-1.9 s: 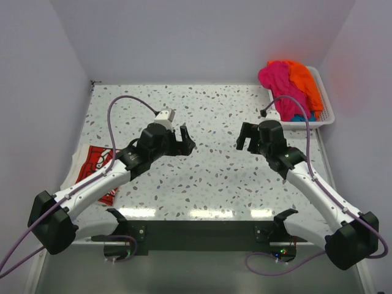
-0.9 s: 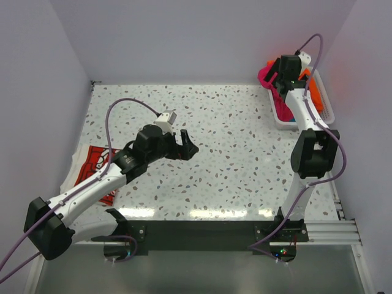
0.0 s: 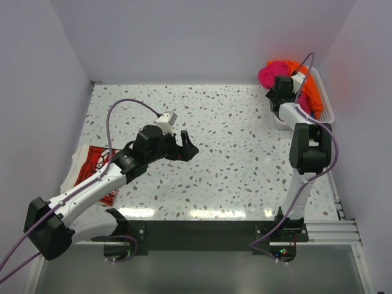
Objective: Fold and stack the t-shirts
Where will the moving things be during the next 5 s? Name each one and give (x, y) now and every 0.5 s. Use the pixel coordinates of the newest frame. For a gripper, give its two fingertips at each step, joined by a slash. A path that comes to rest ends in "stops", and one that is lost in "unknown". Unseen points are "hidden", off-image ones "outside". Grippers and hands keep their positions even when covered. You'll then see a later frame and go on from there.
pink t-shirt: (283, 88) (283, 92) (271, 91) (235, 97) (213, 137) (208, 146) (208, 146) (208, 146) (212, 146) (220, 149) (221, 149)
robot's left gripper: (180, 147)/(198, 150) (180, 147)/(198, 150) (179, 146)/(197, 149) (162, 139)/(181, 138) (157, 142)/(175, 138) (168, 168)/(182, 167) (184, 162)/(194, 162) (184, 155)/(186, 154) (170, 145)/(179, 144) (188, 160)/(201, 161) (200, 158)/(206, 158)
robot's right gripper: (275, 94)/(286, 102) (283, 100)/(283, 100) (286, 82)/(286, 82) (241, 60)/(241, 60) (229, 73)/(247, 78) (226, 143)/(240, 144) (221, 147)/(233, 148) (229, 143)/(229, 143) (245, 131)/(245, 131) (246, 134)/(246, 134) (245, 136)/(245, 136)

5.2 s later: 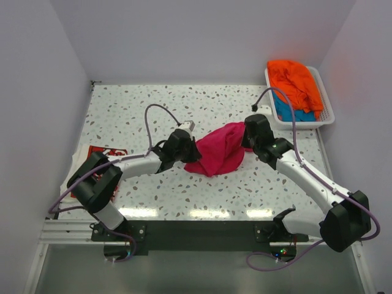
pink t-shirt: (221, 149) (204, 141) (199, 124) (196, 102) (202, 105) (216, 132) (216, 132) (216, 132) (214, 131) (209, 135) (209, 148)
robot's left gripper: (200, 155)/(200, 155) (164, 123)/(164, 123) (158, 115)/(158, 115) (147, 68)/(147, 68) (160, 144)/(168, 139) (156, 142)/(167, 135) (157, 116)/(170, 111) (164, 124)/(169, 123) (163, 123)/(163, 123) (150, 142)/(150, 142) (148, 147)/(157, 141)
robot's right gripper: (246, 137)/(246, 137) (260, 125)/(260, 125) (266, 110)/(266, 110) (260, 67)/(260, 67) (270, 96)/(271, 96) (257, 118)/(266, 122) (224, 150)/(234, 151) (227, 158)/(232, 158) (235, 157)/(235, 157) (251, 142)/(251, 142) (246, 160)/(253, 162)

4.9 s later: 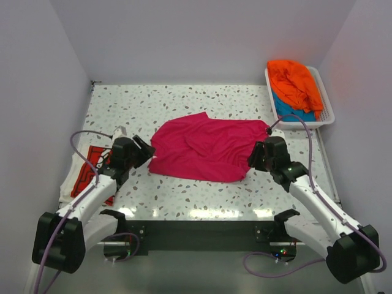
pink t-shirt: (209, 148) (209, 148) (208, 149) (207, 151) (206, 153) stops
robot's left gripper: (145, 155)/(154, 149) (172, 135)/(179, 133) (171, 146)/(180, 143) (163, 147)/(172, 143) (153, 164)/(163, 158) (168, 185)/(177, 184) (188, 189)/(197, 191) (190, 188)/(197, 190) (194, 189)/(197, 190) stops
robot's right gripper: (248, 159)/(255, 161) (215, 141)/(222, 141) (204, 144)/(209, 144) (198, 153)/(198, 153) (181, 218)/(187, 211) (203, 181)/(213, 177) (224, 169)/(234, 168) (227, 174)/(236, 173) (228, 177)/(237, 176) stops

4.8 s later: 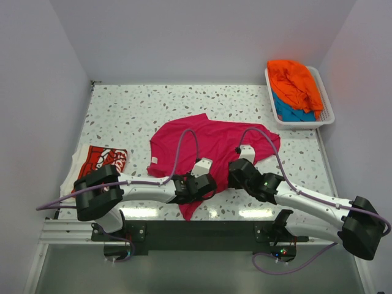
pink t-shirt: (205, 155) (205, 155) (205, 155) (206, 154) (198, 119) (188, 75) (186, 104) (183, 131) (183, 131) (183, 131) (185, 129)
robot's left gripper: (195, 189)/(200, 191) (195, 189)/(196, 189) (186, 180)/(186, 180) (164, 175)/(164, 175) (139, 120)/(139, 120) (122, 20)/(122, 20) (120, 90)/(120, 90) (119, 115)/(120, 115) stops
robot's right gripper: (228, 178)/(237, 178) (227, 178)/(237, 178) (226, 180)/(236, 180) (229, 181)/(230, 181) (233, 137)/(233, 137) (227, 45)/(227, 45) (233, 105)/(235, 105) (226, 154)/(236, 154) (219, 158)/(228, 159) (216, 153)/(224, 155) (229, 150)/(229, 150)

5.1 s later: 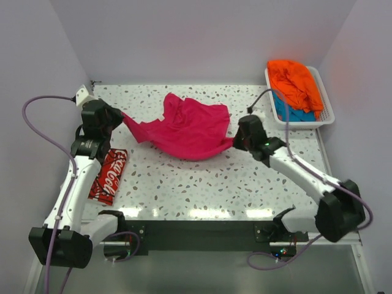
pink t-shirt: (186, 128) (192, 110) (172, 136) (185, 90) (176, 70) (189, 124) (192, 133) (193, 129) (194, 126) stops
robot's left gripper: (118, 110)/(118, 110) (68, 60)/(68, 60) (105, 42)/(105, 42) (119, 17)/(119, 17) (106, 39)/(106, 39) (130, 152)/(130, 152) (127, 156)/(127, 155) (131, 139)/(131, 139) (133, 122)/(133, 122) (134, 117)/(134, 117) (138, 108)/(138, 108)
robot's right gripper: (234, 140)/(234, 140) (292, 73)/(292, 73) (265, 67)/(265, 67) (248, 51)/(248, 51) (264, 70)/(264, 70) (252, 166)/(252, 166) (255, 165)/(255, 165) (255, 158)/(255, 158) (253, 151)/(253, 151) (257, 148)/(257, 148) (257, 145)/(257, 145)

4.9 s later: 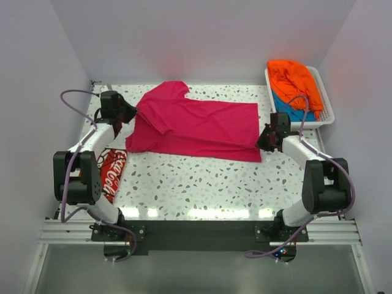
pink t-shirt: (194, 123) (195, 123) (195, 123) (195, 123) (195, 123) (196, 123) (197, 124) (198, 124) (197, 131) (196, 140) (195, 143)
robot's left gripper: (137, 110)/(137, 110) (139, 104)/(146, 98) (131, 129)/(140, 120) (130, 147)/(137, 141) (127, 149)/(133, 143) (122, 150)/(128, 142) (127, 148)/(133, 141) (133, 142)/(133, 142) (126, 143)/(126, 143) (122, 165)/(127, 158) (129, 154)/(134, 149)
robot's right gripper: (257, 145)/(257, 145) (255, 132)/(265, 138) (249, 150)/(259, 155) (250, 157)/(257, 161) (251, 157)/(257, 160) (260, 158)/(260, 158) (263, 157)/(263, 157) (264, 155)/(264, 155) (265, 156)/(265, 156) (266, 173)/(268, 175) (234, 148)/(244, 150)

